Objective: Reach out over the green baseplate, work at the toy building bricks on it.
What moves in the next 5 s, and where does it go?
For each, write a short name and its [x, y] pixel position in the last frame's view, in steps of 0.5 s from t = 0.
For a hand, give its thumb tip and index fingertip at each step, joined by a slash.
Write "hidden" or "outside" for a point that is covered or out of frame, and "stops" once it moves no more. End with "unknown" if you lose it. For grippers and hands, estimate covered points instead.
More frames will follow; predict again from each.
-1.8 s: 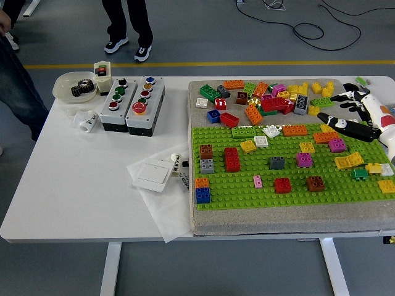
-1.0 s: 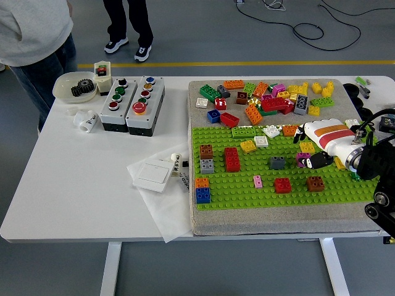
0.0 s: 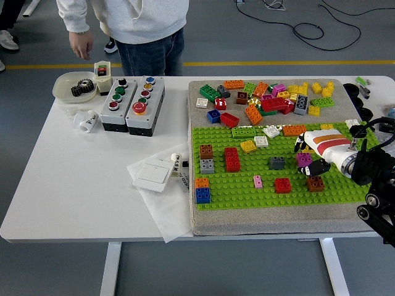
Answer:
magenta square brick: [304, 160] [304, 160] [304, 159] [304, 160] [303, 156] [308, 150] [307, 160] [309, 166] [314, 178] stops
white and black robot hand: [298, 169]/[295, 152] [299, 169]/[299, 152] [299, 166]/[301, 152] [298, 165]/[302, 153] [298, 162]/[302, 149] [301, 156]/[305, 144] [302, 166]/[305, 152] [305, 173]/[307, 160] [310, 182]/[313, 170] [312, 183]/[315, 172] [314, 184]/[316, 173]
human hand on the left: [90, 51]/[88, 59] [136, 64]/[134, 72] [159, 65]/[158, 72] [193, 52]/[191, 59] [264, 96]/[268, 113] [285, 158]/[301, 175] [198, 67]/[201, 73] [173, 77]/[159, 76] [170, 80]/[156, 76] stops
human hand on the right: outside outside [275, 46]/[275, 51] [306, 48]/[316, 59] [302, 44]/[310, 49] outside [315, 62]/[323, 64] [285, 88]/[300, 100] stops

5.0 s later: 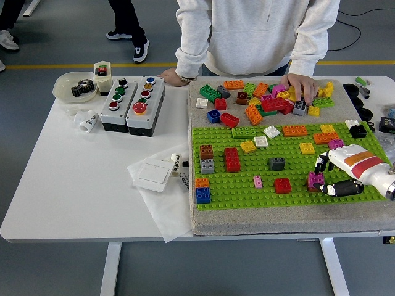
white and black robot hand: [314, 184]/[316, 173] [317, 183]/[320, 172] [318, 183]/[321, 173] [314, 185]/[317, 174] [315, 184]/[317, 173] [316, 184]/[318, 173] [317, 184]/[319, 173] [320, 182]/[321, 171] [316, 181]/[320, 169] [311, 185]/[314, 172] [306, 191]/[307, 176]

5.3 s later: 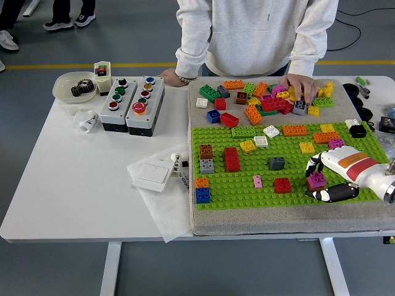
white and black robot hand: [305, 192]/[307, 176] [306, 199]/[308, 182] [307, 201]/[309, 184] [307, 201]/[309, 184] [305, 191]/[308, 173] [303, 174]/[307, 155] [315, 141]/[323, 123] [332, 113]/[344, 97] [349, 94]/[365, 78] [360, 95]/[370, 84] [305, 136]/[318, 110]
human hand on the right: [283, 88]/[298, 101] [283, 88]/[298, 101] [283, 88]/[298, 101] [283, 88]/[298, 101] [283, 88]/[298, 101] [283, 88]/[298, 101] [283, 88]/[298, 101] [278, 105]/[289, 120] [269, 134]/[274, 152] [266, 115]/[273, 130] [270, 94]/[285, 109]

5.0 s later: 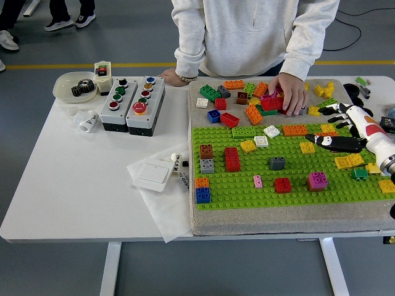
dark gray square brick: [277, 163] [277, 163] [277, 163] [277, 163] [277, 163] [277, 163] [277, 162] [275, 161] [274, 154] [280, 142] [295, 132]
long red brick: [273, 104] [274, 103] [271, 105] [271, 107] [272, 112] stops
white and black robot hand: [305, 136]/[318, 110] [277, 166]/[276, 141] [268, 173]/[266, 152] [270, 168]/[270, 153] [272, 169]/[273, 157] [272, 167]/[274, 156] [271, 165]/[274, 155] [270, 163]/[273, 154] [273, 157]/[275, 148] [281, 147]/[284, 135] [295, 138]/[299, 126]

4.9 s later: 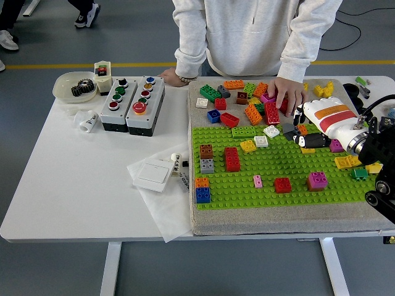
dark gray square brick: [291, 131] [308, 137] [320, 152] [328, 161] [329, 171] [327, 176] stops
white and black robot hand: [292, 137]/[296, 125] [309, 142]/[312, 130] [322, 158]/[323, 145] [329, 166]/[331, 153] [330, 176]/[332, 164] [324, 180]/[326, 169] [319, 180]/[320, 169] [313, 175]/[317, 164] [318, 187]/[315, 161] [326, 187]/[318, 149] [325, 184]/[320, 162]

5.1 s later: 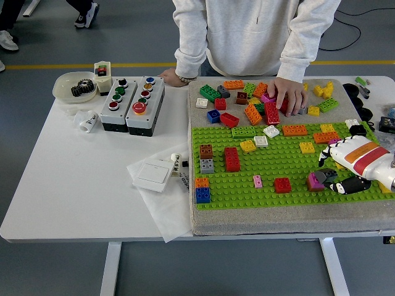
white and black robot hand: [324, 184]/[320, 166] [323, 182]/[321, 167] [322, 183]/[320, 169] [320, 182]/[318, 169] [318, 182]/[317, 170] [318, 182]/[317, 169] [319, 182]/[318, 169] [319, 183]/[318, 170] [320, 187]/[317, 169] [320, 191]/[316, 159] [318, 187]/[314, 149]
human hand on the left: [170, 80]/[157, 76] [170, 80]/[157, 76] [170, 80]/[157, 76] [170, 80]/[157, 76] [170, 80]/[157, 76] [170, 80]/[157, 76] [170, 80]/[157, 76] [170, 80]/[157, 76] [170, 80]/[157, 76] [163, 72]/[161, 76] [154, 62]/[167, 75]
human hand on the right: [270, 97]/[278, 108] [270, 97]/[278, 108] [270, 97]/[278, 108] [270, 97]/[278, 108] [270, 97]/[278, 108] [271, 97]/[278, 108] [271, 97]/[278, 109] [271, 97]/[278, 109] [270, 95]/[278, 109] [267, 87]/[279, 110] [264, 81]/[280, 110]

